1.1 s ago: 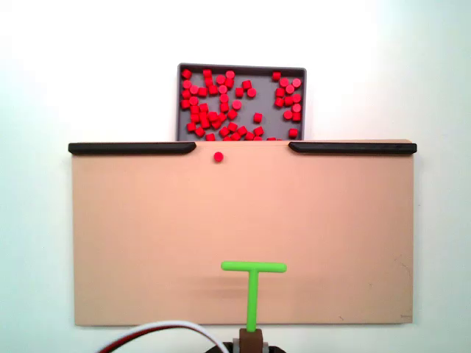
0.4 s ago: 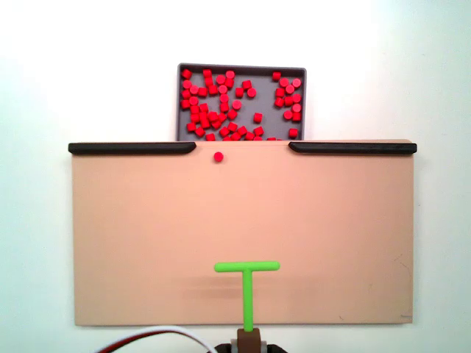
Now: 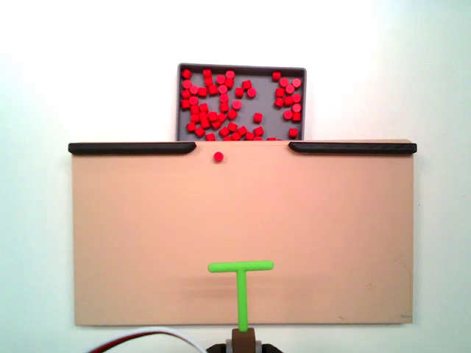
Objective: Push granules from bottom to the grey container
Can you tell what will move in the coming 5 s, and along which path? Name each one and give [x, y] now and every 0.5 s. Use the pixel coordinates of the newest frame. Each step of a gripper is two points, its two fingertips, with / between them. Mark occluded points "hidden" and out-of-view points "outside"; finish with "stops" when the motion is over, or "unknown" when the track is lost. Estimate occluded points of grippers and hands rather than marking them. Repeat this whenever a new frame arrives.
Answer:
red cylindrical granule: [219, 157] [219, 157] [219, 157] [219, 157] [219, 157] [219, 157] [219, 157] [219, 157] [219, 157] [219, 149] [218, 144]
green T-shaped pusher tool: [242, 300] [245, 300] [245, 300] [245, 299] [244, 288] [241, 263] [238, 238] [236, 218] [235, 206] [234, 190] [234, 170]
black robot gripper: [226, 346]/[262, 346] [229, 346]/[265, 345] [230, 346]/[266, 345] [230, 344]/[266, 343] [230, 330]/[264, 328] [227, 301]/[260, 300] [224, 272]/[255, 271] [222, 249]/[252, 250] [220, 237]/[250, 238] [219, 221]/[249, 222] [219, 201]/[249, 201]

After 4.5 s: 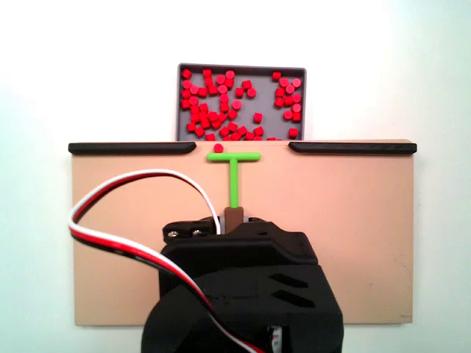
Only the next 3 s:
green T-shaped pusher tool: [234, 190] [234, 170] [235, 149] [236, 130] [236, 153] [232, 279] [244, 302]
black robot gripper: [219, 221]/[249, 222] [219, 201]/[249, 201] [219, 180]/[250, 181] [219, 161]/[251, 162] [218, 189]/[253, 190] [215, 324]/[251, 324] [226, 347]/[263, 349]

